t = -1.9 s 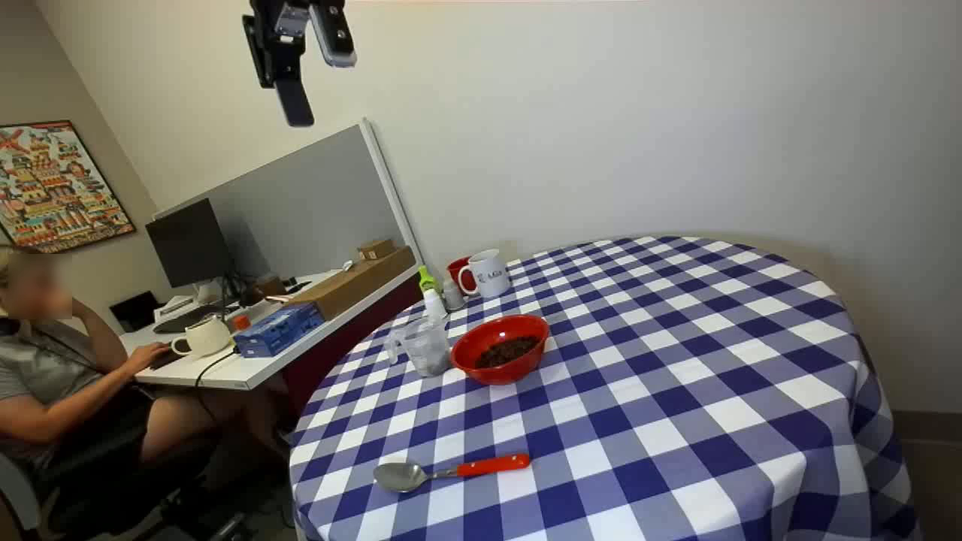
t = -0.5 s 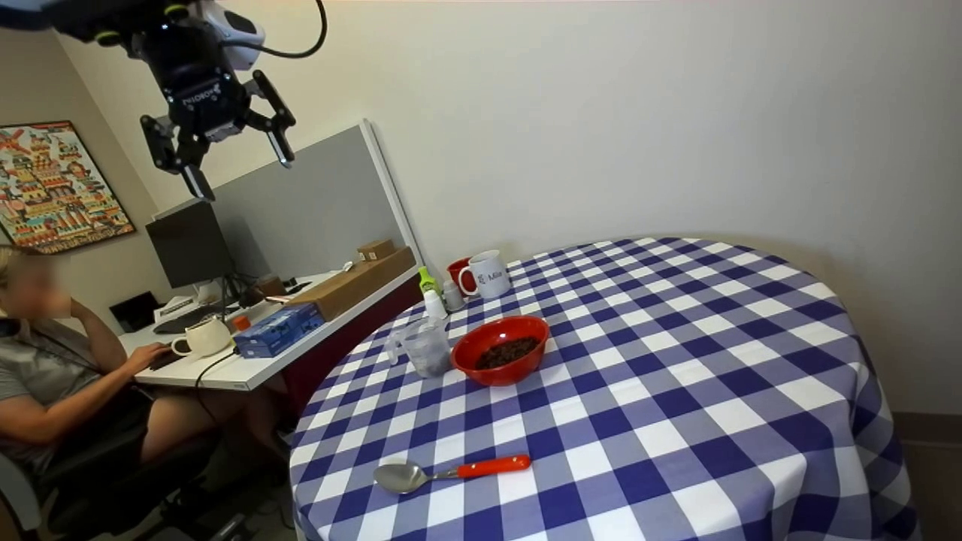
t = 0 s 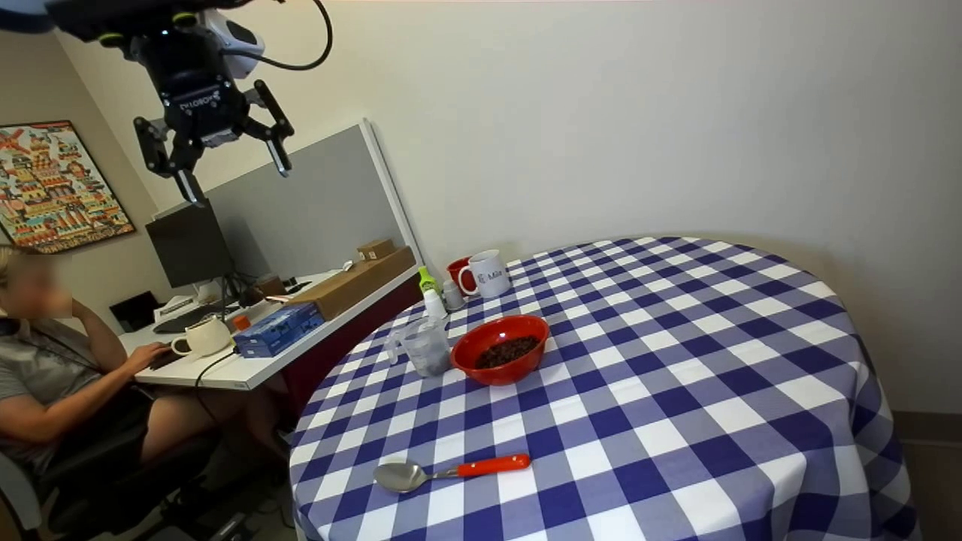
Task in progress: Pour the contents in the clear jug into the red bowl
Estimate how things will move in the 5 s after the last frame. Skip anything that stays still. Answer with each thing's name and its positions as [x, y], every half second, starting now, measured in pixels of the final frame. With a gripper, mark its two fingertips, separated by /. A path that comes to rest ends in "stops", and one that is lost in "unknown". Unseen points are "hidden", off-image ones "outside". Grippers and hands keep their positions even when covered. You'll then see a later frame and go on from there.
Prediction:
clear plastic jug: [422, 347] [422, 347] [422, 347] [422, 347] [422, 347] [422, 347] [422, 347] [423, 346] [423, 345] [423, 339] [409, 311]
gripper: [286, 171]/[209, 201] [302, 198]/[231, 219] [337, 239]/[284, 253] [370, 265]/[336, 271] [384, 279]/[355, 292] [390, 292]/[362, 309] [399, 308]/[374, 326] [404, 315]/[381, 333] [405, 327]/[390, 339] [400, 332]/[393, 338] [389, 298]/[381, 302]

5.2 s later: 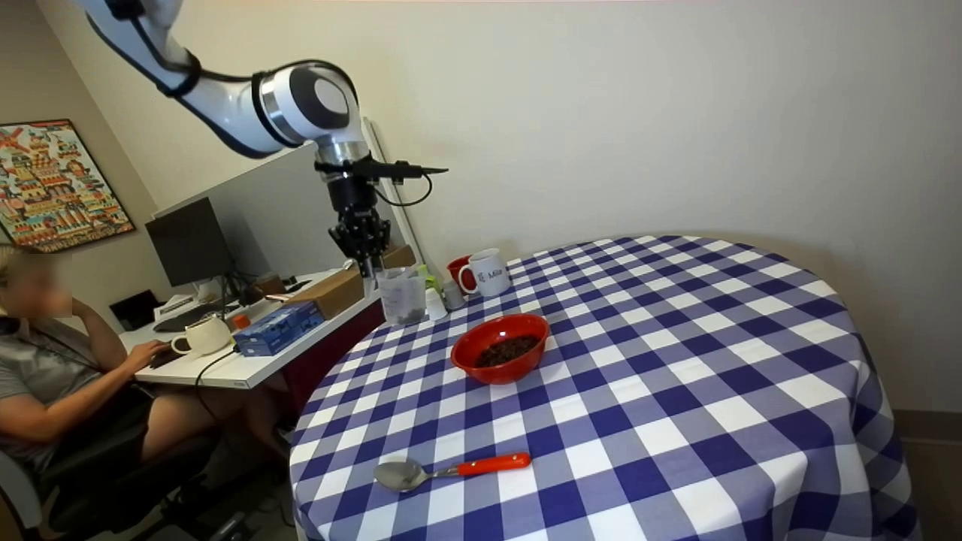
clear plastic jug: [398, 296] [410, 276] [406, 275] [413, 262] [423, 246] [431, 230] [436, 219] [434, 214] [413, 200] [411, 188] [409, 176]
gripper: [381, 278]/[372, 281] [390, 254]/[381, 255] [386, 249]/[378, 250] [406, 232]/[396, 232] [415, 216]/[404, 216] [427, 198]/[416, 200] [441, 181]/[429, 182] [443, 184]/[431, 184] [424, 172]/[412, 171] [435, 166]/[423, 164] [428, 152]/[416, 148]

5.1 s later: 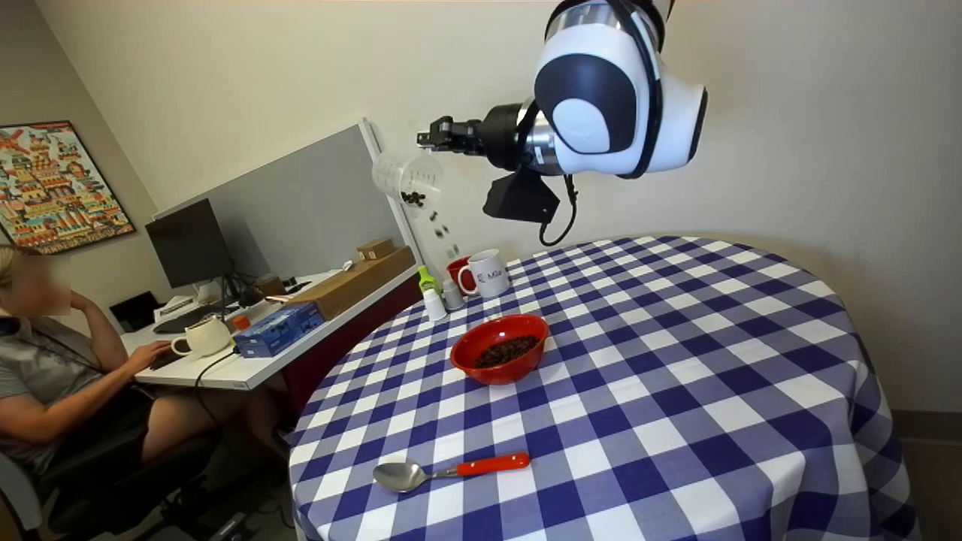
clear plastic jug: [409, 174] [405, 168] [405, 183] [380, 216] [352, 259] [357, 309] [382, 322] [410, 317] [426, 315] [437, 313] [431, 329]
gripper: [427, 151]/[416, 147] [426, 144]/[414, 138] [429, 156]/[417, 150] [396, 181]/[384, 178] [344, 232]/[333, 232] [339, 283]/[330, 287] [357, 301]/[353, 306] [383, 305]/[383, 312] [395, 304]/[399, 309] [408, 312]/[414, 315] [405, 327]/[411, 330]

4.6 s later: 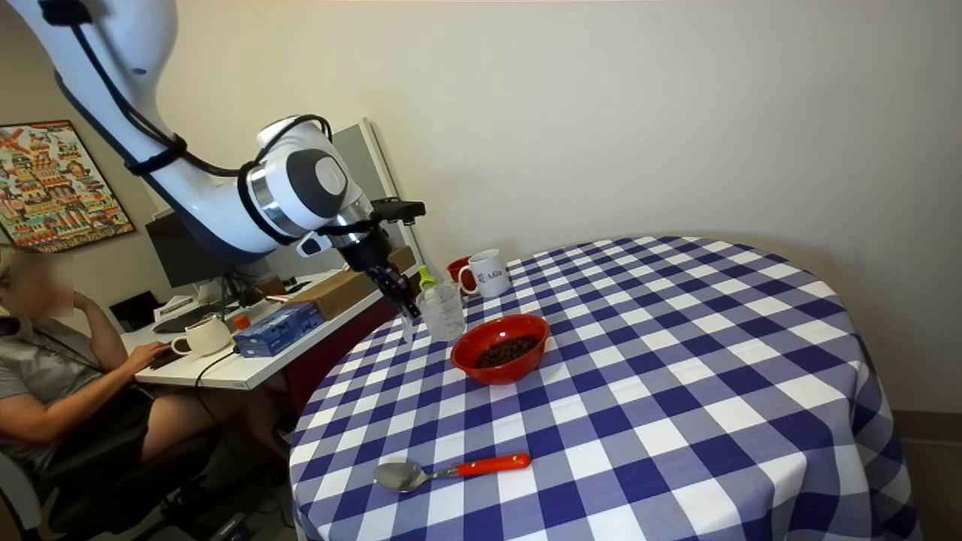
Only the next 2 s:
clear plastic jug: [439, 313] [429, 333] stops
gripper: [408, 313]/[415, 317] [404, 330]/[410, 333] [386, 325]/[401, 336] [347, 273]/[347, 289] [402, 160]/[394, 181]

